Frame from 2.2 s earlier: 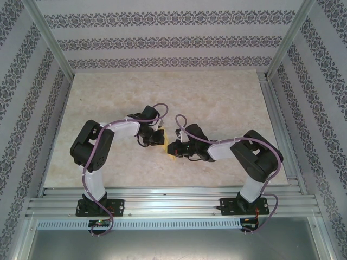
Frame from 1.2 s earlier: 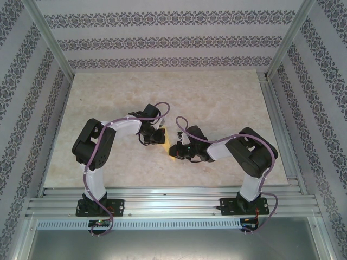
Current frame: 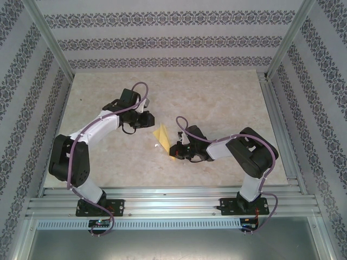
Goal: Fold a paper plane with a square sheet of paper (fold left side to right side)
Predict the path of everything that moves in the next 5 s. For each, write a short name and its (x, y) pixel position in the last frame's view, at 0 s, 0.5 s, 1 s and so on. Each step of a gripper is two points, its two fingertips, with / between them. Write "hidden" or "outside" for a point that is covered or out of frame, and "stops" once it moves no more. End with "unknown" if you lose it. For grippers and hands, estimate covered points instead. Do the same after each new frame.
yellow folded paper: (163, 139) (164, 139) (165, 140) (165, 140) (165, 140) (166, 140) (167, 139) (168, 137) (169, 135) stops
robot's left gripper: (151, 125)/(154, 124) (169, 140)/(169, 140) (168, 143)/(168, 143) (168, 143)/(168, 143) (168, 143)/(168, 143) (168, 142)/(168, 142) (169, 141)/(170, 141) (169, 133)/(169, 133) (172, 124)/(172, 124) (158, 106)/(158, 106) (173, 137)/(173, 137)
robot's right gripper: (169, 155)/(169, 155) (169, 155)/(169, 155) (169, 155)/(169, 155) (173, 148)/(173, 148) (170, 151)/(170, 151) stops

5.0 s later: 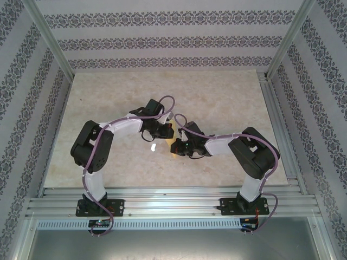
yellow folded paper: (171, 135) (171, 135) (172, 135) (172, 136) (172, 138) (171, 139) (171, 139) (171, 139) (172, 139) (175, 140) (186, 138)
robot's left gripper: (173, 137)/(173, 137) (176, 139)/(176, 139) (178, 131)/(178, 131) (176, 122)/(176, 122) (162, 104)/(164, 104) (137, 116)/(145, 115) (124, 141)/(134, 137) (121, 142)/(132, 137) (121, 143)/(132, 138) (121, 144)/(132, 139) (124, 143)/(135, 138)
robot's right gripper: (171, 152)/(171, 152) (171, 152)/(171, 152) (171, 152)/(171, 152) (171, 152)/(171, 152) (172, 154)/(172, 154) (176, 139)/(182, 139) (165, 142)/(173, 138) (165, 143)/(171, 139) (165, 139)/(171, 135) (169, 137)/(172, 135) (182, 135)/(182, 135)

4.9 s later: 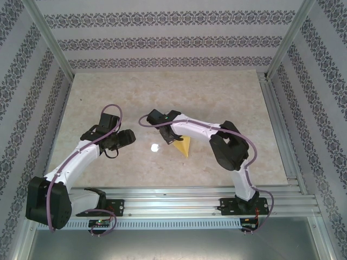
yellow folded paper: (181, 139) (195, 139) (193, 143) (192, 144) (190, 144) (189, 145) (189, 142) (186, 133) (187, 129) stops
robot's left gripper: (121, 143)/(132, 138) (134, 141)/(143, 137) (134, 140)/(144, 136) (134, 139)/(143, 136) (133, 140)/(143, 137) (133, 140)/(143, 137) (133, 140)/(143, 137) (131, 137)/(142, 133) (128, 137)/(140, 134) (127, 136)/(139, 133) (121, 135)/(137, 130)
robot's right gripper: (177, 134)/(177, 134) (190, 135)/(190, 135) (188, 142)/(193, 141) (190, 146)/(195, 145) (190, 150)/(191, 150) (188, 148)/(191, 148) (189, 150)/(191, 150) (187, 133)/(187, 133) (187, 134)/(187, 134) (184, 132)/(188, 131) (188, 123)/(199, 121)

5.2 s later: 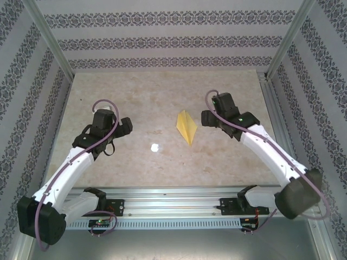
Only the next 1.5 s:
robot's left gripper: (109, 129)/(128, 124) (91, 127)/(112, 124) (92, 128)/(112, 126) (104, 122)/(123, 123)
robot's right gripper: (204, 117)/(222, 117) (238, 126)/(257, 132) (232, 120)/(250, 123) (232, 114)/(250, 117)

